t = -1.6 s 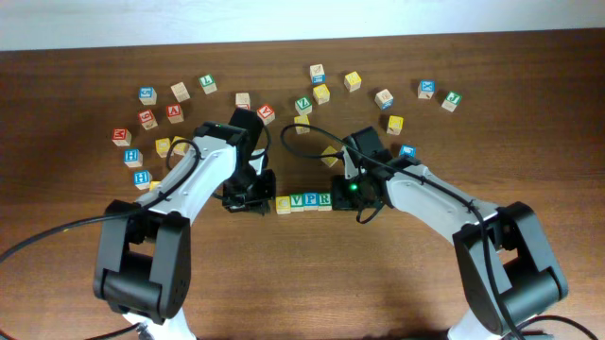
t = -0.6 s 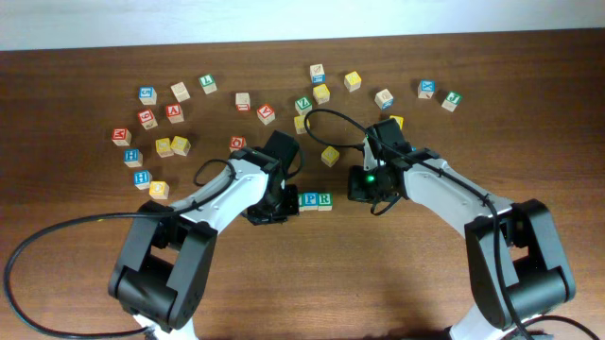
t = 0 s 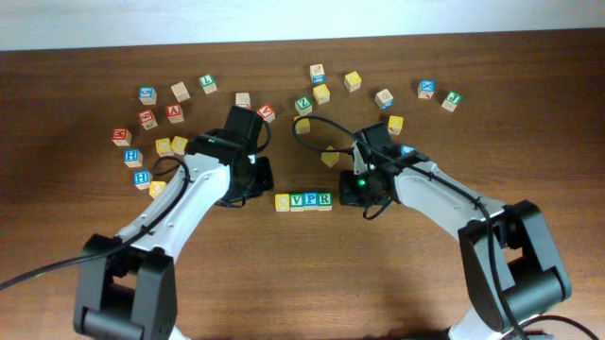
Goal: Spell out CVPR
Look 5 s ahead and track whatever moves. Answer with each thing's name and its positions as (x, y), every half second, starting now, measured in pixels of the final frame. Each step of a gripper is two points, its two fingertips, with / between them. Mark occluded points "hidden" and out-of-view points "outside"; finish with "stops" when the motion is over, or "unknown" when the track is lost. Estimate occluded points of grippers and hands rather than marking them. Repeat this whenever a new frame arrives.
robot's left gripper: (259, 190)/(259, 190) (268, 201)/(268, 201) (270, 207)/(270, 207) (257, 196)/(257, 196) (270, 189)/(270, 189) (242, 194)/(242, 194) (267, 207)/(267, 207) (272, 207)/(272, 207) (272, 206)/(272, 206) (248, 207)/(248, 207) (190, 202)/(237, 186)
robot's right gripper: (344, 197)/(344, 197) (335, 199)/(335, 199) (331, 199)/(332, 199) (335, 200)/(338, 201) (337, 204)/(339, 204) (338, 203)/(338, 203) (336, 203)/(336, 203) (333, 204)/(333, 204) (333, 204)/(333, 204) (344, 199)/(345, 199) (403, 236)/(455, 241)

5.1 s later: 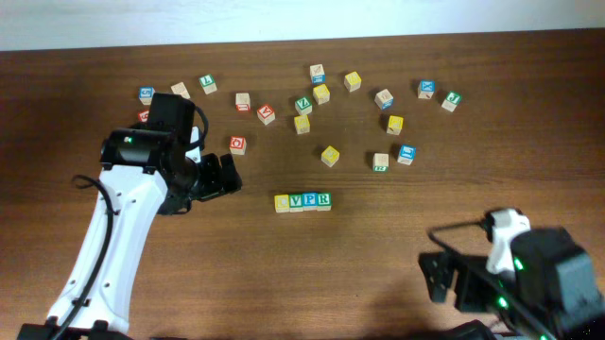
robot's left gripper: (190, 202)/(237, 185) (191, 199)/(237, 183) (191, 199)/(237, 183) (191, 199)/(237, 183) (191, 199)/(237, 183) (191, 199)/(237, 183) (191, 199)/(237, 183) (191, 199)/(237, 183) (191, 199)/(237, 183) (191, 198)/(237, 182) (185, 184)/(234, 177)
robot's right gripper: (421, 256)/(472, 261) (432, 276)/(484, 280) (421, 228)/(468, 222) (419, 211)/(467, 202) (416, 205)/(464, 197) (416, 208)/(463, 200) (418, 207)/(466, 201) stops

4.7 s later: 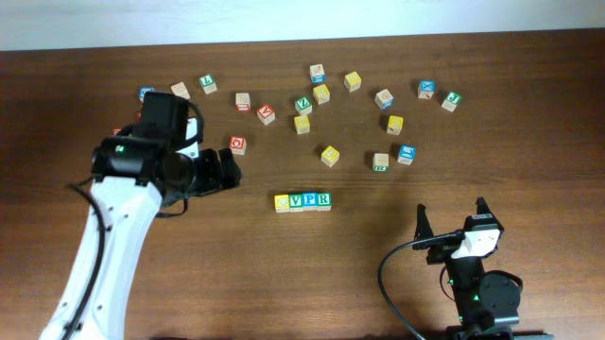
robot's left gripper: (188, 190)/(236, 176) (185, 190)/(235, 187) (201, 202)/(248, 219) (183, 214)/(234, 230) (186, 217)/(236, 234) (171, 207)/(225, 220) (145, 214)/(199, 212) (145, 207)/(200, 208) (153, 215)/(205, 216) (145, 219)/(197, 214) (145, 219)/(197, 214)

